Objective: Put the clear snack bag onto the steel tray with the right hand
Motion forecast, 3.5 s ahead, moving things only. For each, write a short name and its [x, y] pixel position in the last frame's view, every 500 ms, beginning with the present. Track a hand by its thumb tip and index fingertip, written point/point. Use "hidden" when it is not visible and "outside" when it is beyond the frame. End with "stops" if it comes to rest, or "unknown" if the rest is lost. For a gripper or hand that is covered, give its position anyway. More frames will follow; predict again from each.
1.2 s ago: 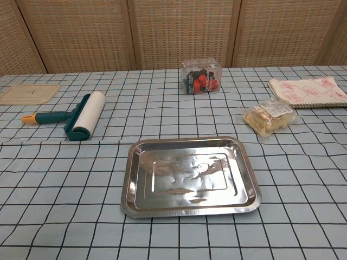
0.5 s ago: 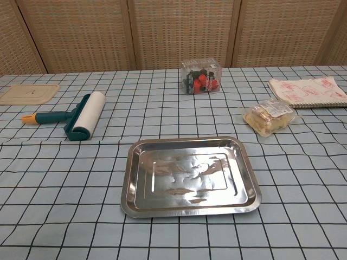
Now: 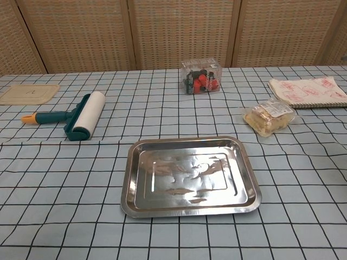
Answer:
clear snack bag: [269, 117] [269, 117] [269, 117] [269, 117] [241, 116] [194, 143] [172, 167] [171, 174]
right robot hand: outside [298, 120]/[270, 69] [284, 132]/[259, 92] [271, 132]/[255, 106] [243, 127]/[228, 101] [197, 153]/[176, 121] [215, 148]/[186, 102] [279, 109]/[245, 45]

